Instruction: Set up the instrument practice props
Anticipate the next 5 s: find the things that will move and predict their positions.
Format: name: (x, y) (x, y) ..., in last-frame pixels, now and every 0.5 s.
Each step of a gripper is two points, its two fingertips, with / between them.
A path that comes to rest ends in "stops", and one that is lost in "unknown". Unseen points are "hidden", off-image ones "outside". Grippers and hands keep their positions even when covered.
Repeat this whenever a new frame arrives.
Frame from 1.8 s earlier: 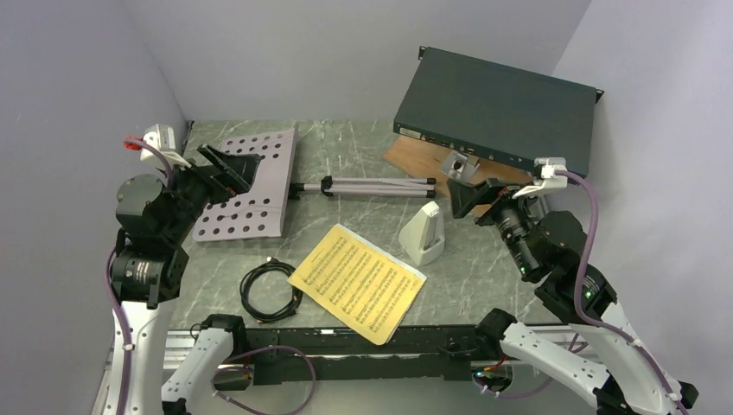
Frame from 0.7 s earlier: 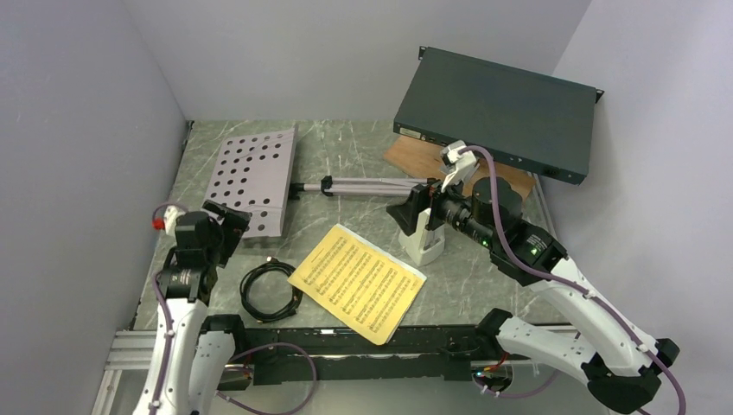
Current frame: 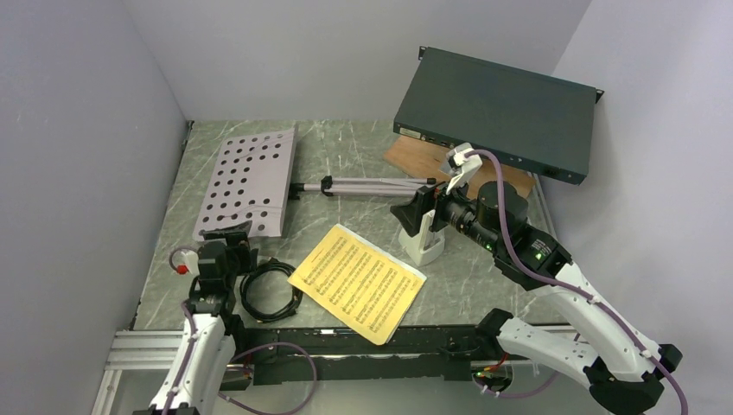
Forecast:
perforated lilac music stand: (281, 186) (281, 186) (281, 185) (277, 182) (268, 163) (267, 127) (278, 105) (292, 97) (306, 90) (300, 93) (301, 96)
robot's left gripper: (253, 250)/(248, 223) (250, 234)/(247, 213) (250, 226)/(247, 211) (247, 205)/(247, 204) (239, 189)/(239, 188) (237, 143)/(237, 142) (251, 117)/(251, 117) (265, 122)/(266, 122) (267, 125)/(267, 125) (244, 126)/(275, 156) (170, 179)/(215, 182)
robot's right gripper: (392, 206)/(423, 190) (390, 204)/(421, 189) (394, 204)/(424, 189) (395, 204)/(426, 188) (393, 204)/(423, 189) (374, 202)/(404, 186) (343, 153)/(375, 149) (343, 107)/(360, 123) (346, 112)/(346, 113) (325, 114)/(325, 114) (338, 111)/(338, 112)

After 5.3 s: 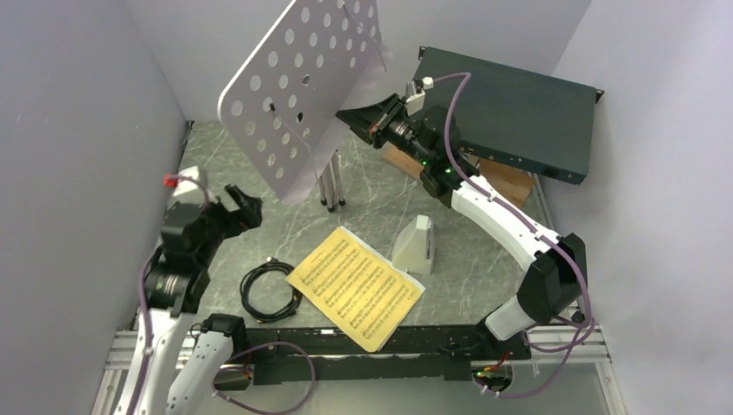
perforated lilac music stand: (306, 99) (300, 108) (301, 108) (302, 102) (307, 104) (317, 106) (327, 108) (328, 107) (328, 105) (322, 103) (296, 98)
robot's left gripper: (226, 208)/(260, 199) (275, 179)/(299, 185) (301, 163)/(313, 171) (312, 155)/(324, 162) (326, 156)/(328, 158) (326, 160)/(329, 162) (330, 162)/(332, 164) (329, 161)/(332, 164) (329, 161)/(332, 163) (327, 159)/(330, 161) (317, 156)/(319, 158)
robot's right gripper: (339, 113)/(339, 113) (333, 118)/(333, 119) (334, 117)/(334, 118) (336, 114)/(336, 114) (338, 112)/(338, 112) (346, 119)/(360, 125) (387, 146)/(414, 132) (345, 205)/(363, 184) (341, 175)/(353, 168) (332, 159)/(341, 156) (330, 156)/(333, 154)

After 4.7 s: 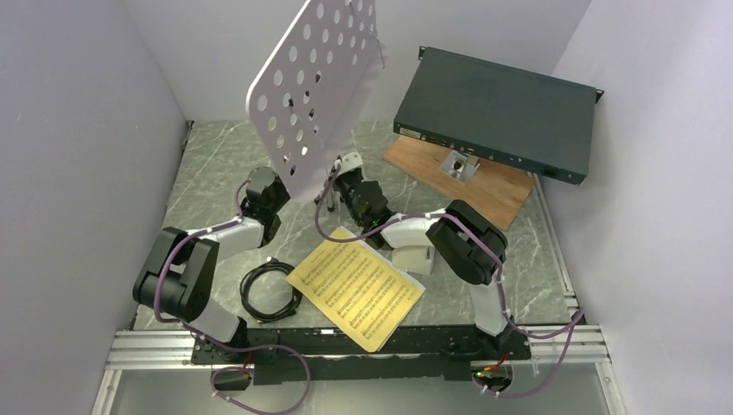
perforated lilac music stand: (316, 101) (276, 95) (305, 79) (317, 82) (319, 95) (322, 96) (325, 97) stops
robot's left gripper: (320, 157)/(323, 159) (316, 151)/(318, 154) (305, 147)/(307, 149) (297, 156)/(299, 158) (294, 167)/(296, 169) (280, 159)/(293, 165) (269, 80)/(289, 85) (325, 101)/(338, 107) (291, 93)/(309, 94) (326, 103)/(341, 108) (340, 103)/(344, 105)
robot's right gripper: (331, 154)/(333, 153) (331, 157)/(334, 155) (330, 157)/(334, 155) (332, 167)/(336, 165) (331, 177)/(335, 175) (330, 175)/(335, 172) (336, 175)/(340, 171) (338, 176)/(342, 173) stops

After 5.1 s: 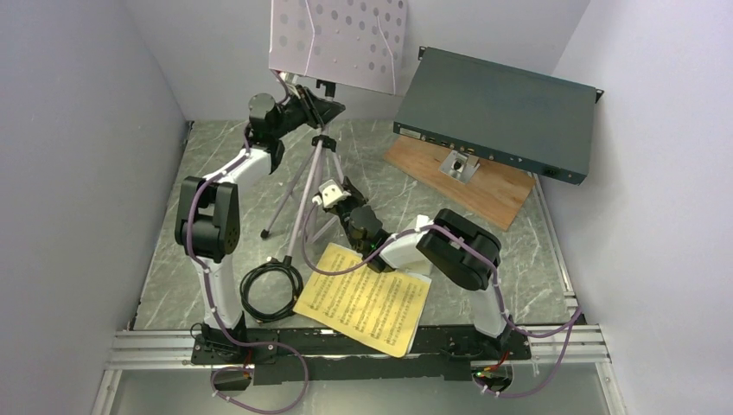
perforated lilac music stand: (329, 100) (313, 96) (292, 92) (292, 98) (289, 100) (289, 100) (281, 88) (268, 82) (254, 78) stops
robot's left gripper: (340, 105)/(343, 106) (329, 100)/(333, 103) (312, 94)/(316, 100) (315, 109)/(318, 115) (314, 113)/(318, 120) (314, 114)/(317, 120) (308, 100)/(311, 106) (291, 80)/(294, 86) (282, 49)/(286, 57) (285, 59)/(287, 66) (277, 61)/(280, 67)
robot's right gripper: (339, 181)/(343, 178) (338, 174)/(342, 171) (332, 153)/(336, 151) (336, 177)/(355, 161) (325, 189)/(352, 171) (302, 192)/(315, 186) (293, 182)/(298, 181) (292, 186)/(296, 185) (289, 178)/(292, 178) (281, 185)/(285, 185) (270, 180)/(274, 181)

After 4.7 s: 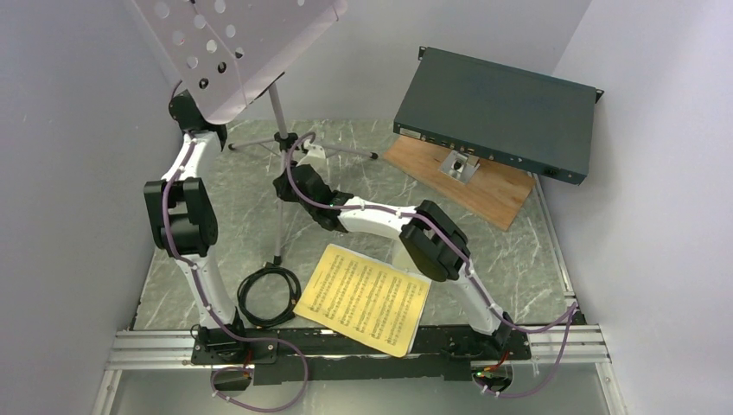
perforated lilac music stand: (252, 78) (250, 79) (264, 83) (295, 89) (273, 87) (245, 86) (237, 85) (228, 89) (231, 90) stops
robot's left gripper: (281, 63)/(283, 70) (279, 61)/(281, 67) (299, 78)/(300, 84) (323, 93)/(323, 100) (305, 90)/(305, 96) (286, 92)/(287, 97) (280, 89)/(281, 94) (276, 122)/(283, 133) (238, 144)/(263, 145) (270, 171)/(283, 172) (282, 172)/(284, 173)
robot's right gripper: (275, 184)/(279, 184) (269, 178)/(273, 179) (276, 187)/(280, 188) (287, 189)/(291, 190) (283, 189)/(288, 189) (278, 188)/(283, 188) (271, 186)/(275, 185) (265, 189)/(269, 189) (265, 193)/(269, 192) (266, 196)/(270, 195) (296, 204)/(316, 190)

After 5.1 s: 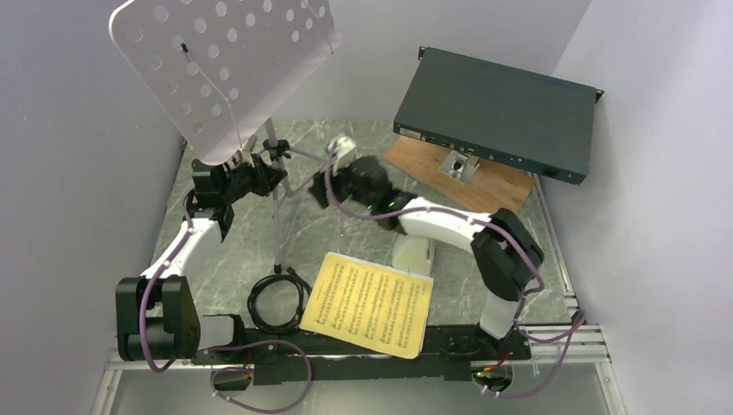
perforated lilac music stand: (236, 92) (239, 93) (240, 91) (256, 87) (291, 76) (307, 72) stops
robot's left gripper: (283, 172)/(285, 173) (285, 174)/(288, 176) (284, 171)/(287, 174) (296, 176)/(298, 179) (276, 174)/(288, 181) (242, 187)/(268, 187) (271, 233)/(288, 225) (300, 265)/(317, 256) (311, 276)/(331, 270) (316, 277)/(335, 273) (325, 271)/(340, 267)
robot's right gripper: (308, 191)/(329, 175) (304, 173)/(316, 151) (310, 160)/(311, 158) (333, 175)/(335, 172) (337, 174)/(340, 171) (342, 169)/(345, 167) (331, 182)/(353, 167) (335, 225)/(351, 209) (370, 288)/(373, 285) (363, 285)/(364, 284) (363, 285)/(364, 285)

